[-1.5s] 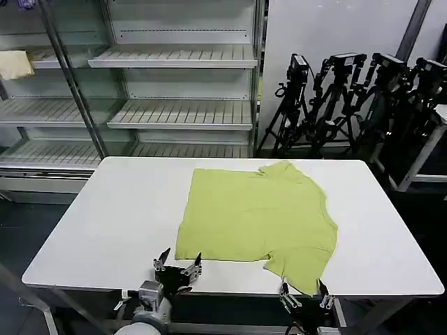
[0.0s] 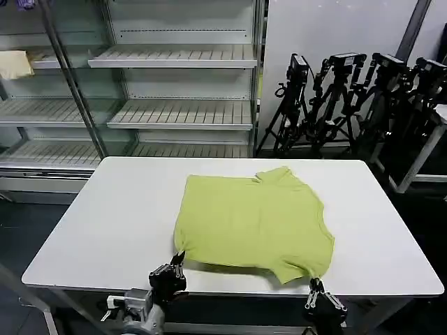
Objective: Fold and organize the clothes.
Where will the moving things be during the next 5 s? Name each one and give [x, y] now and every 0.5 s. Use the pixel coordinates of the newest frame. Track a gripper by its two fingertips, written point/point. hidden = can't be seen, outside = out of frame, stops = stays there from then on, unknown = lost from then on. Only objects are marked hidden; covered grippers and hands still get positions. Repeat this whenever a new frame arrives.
lime green T-shirt: [256, 224] [256, 224] [256, 222] [255, 218] stops
robot's left gripper: [181, 249]/[183, 250] [178, 250]/[179, 250] [183, 245]/[185, 246] [183, 233]/[185, 233] [184, 226]/[186, 226] [185, 223]/[188, 224] [184, 222]/[188, 223] [175, 220]/[199, 227] [170, 227]/[195, 233] [171, 233]/[195, 238] [181, 236]/[187, 236]
robot's right gripper: [318, 267]/[318, 267] [329, 256]/[329, 256] [331, 242]/[331, 242] [323, 234]/[323, 234] [313, 229]/[313, 229] [310, 221]/[310, 221] [308, 208]/[308, 208] [291, 212]/[315, 208] [304, 214]/[329, 212] [314, 232]/[340, 232] [320, 240]/[320, 240]

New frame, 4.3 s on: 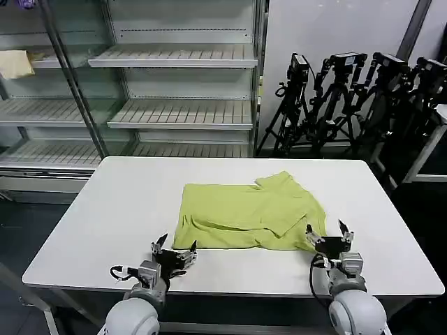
lime green T-shirt: [254, 215] [254, 215] [254, 216] [256, 221] [260, 231] [264, 235] [265, 236] [265, 236] [265, 237] [263, 240] [262, 241]
robot's left gripper: [170, 232]/[194, 238] [182, 236]/[187, 237] [181, 237]/[186, 238] [179, 240]/[184, 241] [175, 255]/[181, 256] [162, 256]/[189, 263] [180, 253]/[185, 254] [182, 250]/[185, 251] [181, 254]/[184, 255] [166, 262]/[193, 269] [155, 258]/[184, 264]
robot's right gripper: [313, 224]/[340, 224] [323, 238]/[323, 238] [318, 242]/[318, 242] [322, 250]/[322, 250] [327, 260]/[327, 260] [325, 258]/[354, 258] [334, 247]/[364, 247] [333, 246]/[363, 246] [334, 244]/[365, 244] [333, 239]/[364, 239] [332, 224]/[362, 224]

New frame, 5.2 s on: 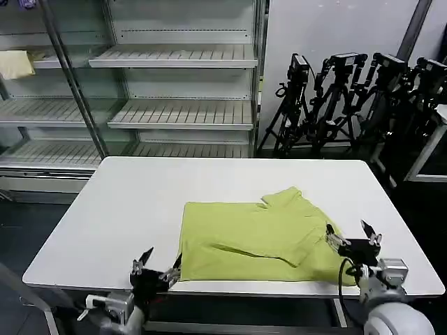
lime green T-shirt: [262, 241] [262, 241] [262, 241] [262, 241] [261, 241] [259, 241] [259, 241] [258, 237] [257, 240] [256, 247] [254, 251]
robot's left gripper: [153, 248]/[181, 253] [165, 215]/[191, 219] [185, 195]/[208, 198] [189, 195]/[210, 197] [196, 202]/[197, 202] [195, 206]/[197, 206] [196, 198]/[197, 198] [193, 191]/[194, 191] [189, 193]/[190, 193] [186, 210]/[187, 211] [173, 224]/[197, 232]
robot's right gripper: [326, 214]/[355, 214] [310, 191]/[335, 191] [296, 186]/[317, 187] [286, 187]/[306, 188] [291, 194]/[291, 194] [289, 202]/[289, 202] [288, 190]/[288, 190] [298, 170]/[298, 170] [310, 169]/[310, 169] [321, 196]/[321, 196] [305, 216]/[330, 216]

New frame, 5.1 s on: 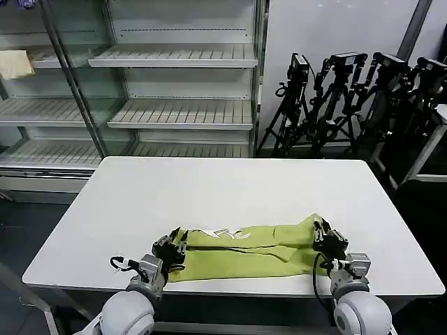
lime green T-shirt: [254, 251] [254, 251] [254, 251] [254, 251] [243, 248] [223, 242] [226, 241] [238, 241] [251, 241] [255, 242] [255, 242]
robot's left gripper: [172, 224]/[196, 232] [169, 227]/[194, 233] [184, 238]/[188, 238] [186, 241]/[187, 241] [178, 232]/[180, 232] [143, 218]/[144, 217] [180, 207]/[181, 206] [229, 207]/[230, 206] [261, 213]/[265, 211] [265, 215]/[282, 204] [236, 217]/[253, 207]
robot's right gripper: [305, 218]/[331, 217] [316, 221]/[344, 221] [324, 227]/[353, 229] [326, 229]/[356, 231] [328, 228]/[359, 231] [328, 228]/[358, 231] [332, 233]/[363, 235] [332, 234]/[362, 236] [331, 234]/[362, 237] [331, 234]/[362, 237] [326, 230]/[356, 233]

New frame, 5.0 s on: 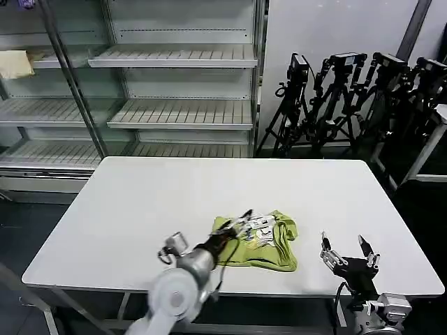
lime green T-shirt: [255, 242] [255, 242] [255, 242] [255, 242] [229, 236] [204, 230] [182, 222] [168, 214] [232, 208] [254, 188] [218, 171]
robot's left gripper: [236, 217]/[253, 207] [195, 233]/[213, 225] [205, 235]/[224, 229] [223, 233]/[224, 233] [225, 229]/[226, 229] [203, 218]/[204, 217] [133, 192]/[134, 191] [177, 206]/[178, 207] [253, 206]/[254, 206] [277, 172]/[278, 172] [208, 144]/[209, 144]
robot's right gripper: [326, 230]/[356, 233] [323, 229]/[354, 232] [328, 231]/[359, 233] [331, 231]/[363, 234] [335, 232]/[367, 235] [335, 230]/[367, 233] [329, 222]/[362, 225] [332, 220]/[365, 225] [339, 224]/[372, 230] [337, 223]/[370, 229] [329, 223]/[361, 228]

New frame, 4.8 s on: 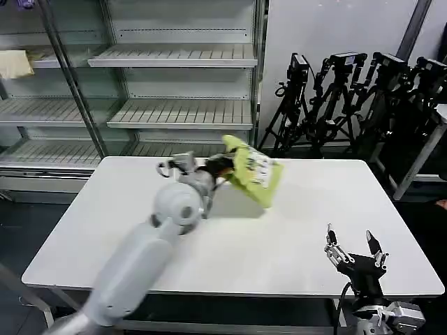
lime green T-shirt: [253, 171] [166, 171] [211, 197] [248, 202] [261, 209] [264, 210] [264, 210] [264, 210] [263, 208] [260, 205] [259, 203]
robot's left gripper: [243, 148]/[244, 148] [178, 141]/[179, 142] [229, 186]/[230, 186] [273, 185]/[294, 200] [285, 172]/[310, 181] [227, 169]/[251, 171] [172, 207]/[198, 206] [154, 229]/[182, 228] [150, 235]/[178, 233] [148, 238]/[176, 236] [148, 238]/[176, 236]
robot's right gripper: [333, 223]/[365, 228] [324, 224]/[355, 229] [331, 227]/[363, 233] [332, 227]/[364, 234] [330, 226]/[363, 233] [324, 219]/[354, 225] [311, 202]/[331, 214] [301, 193]/[303, 195] [296, 190]/[296, 190] [291, 185]/[291, 185] [278, 169]/[291, 181]

